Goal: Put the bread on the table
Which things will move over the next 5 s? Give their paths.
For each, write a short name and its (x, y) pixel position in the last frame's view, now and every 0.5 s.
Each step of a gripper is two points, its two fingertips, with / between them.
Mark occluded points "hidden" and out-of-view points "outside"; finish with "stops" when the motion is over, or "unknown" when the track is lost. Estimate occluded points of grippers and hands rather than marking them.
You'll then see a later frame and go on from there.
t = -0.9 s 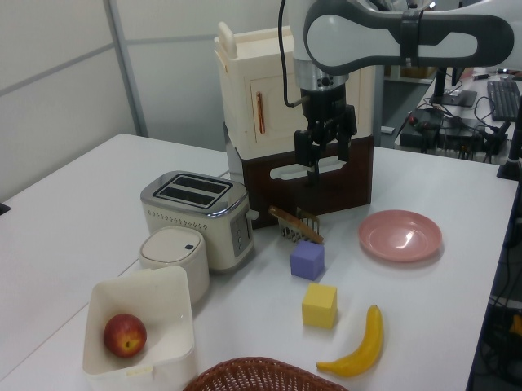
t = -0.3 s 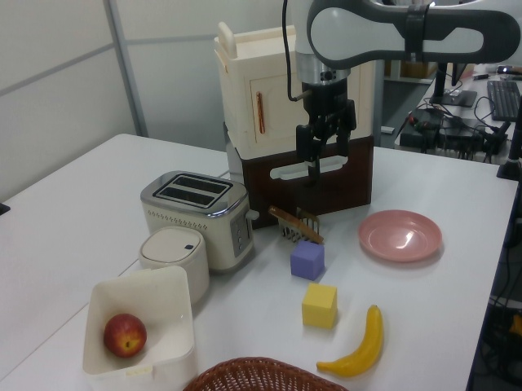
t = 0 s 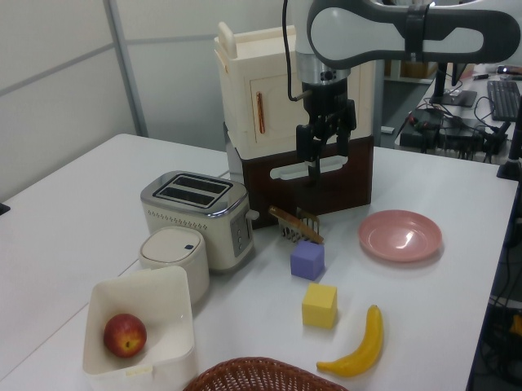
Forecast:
golden ridged bread loaf: hidden hidden hidden hidden hidden hidden hidden hidden hidden (260, 352) (275, 273)
gripper: (343, 156)/(317, 176) (334, 181)/(307, 203) (310, 258)/(281, 290) (327, 340)/outside outside outside outside outside outside (253, 345)/(249, 350) (271, 262)/(269, 266)

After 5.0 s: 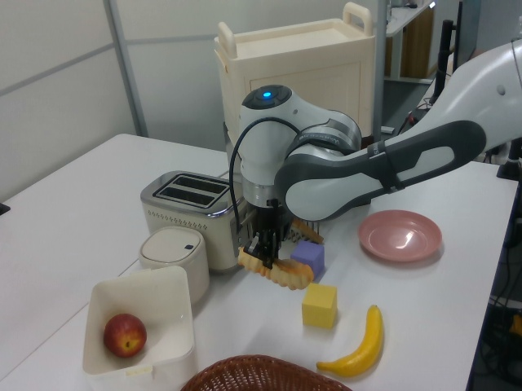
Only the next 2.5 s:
golden ridged bread loaf: (276, 269) (266, 308) (249, 318) stops
gripper: (272, 262)/(269, 265) (279, 257)/(267, 269) (285, 245)/(260, 272) (323, 188)/(297, 214) (339, 153)/(307, 168) (339, 161)/(309, 176)

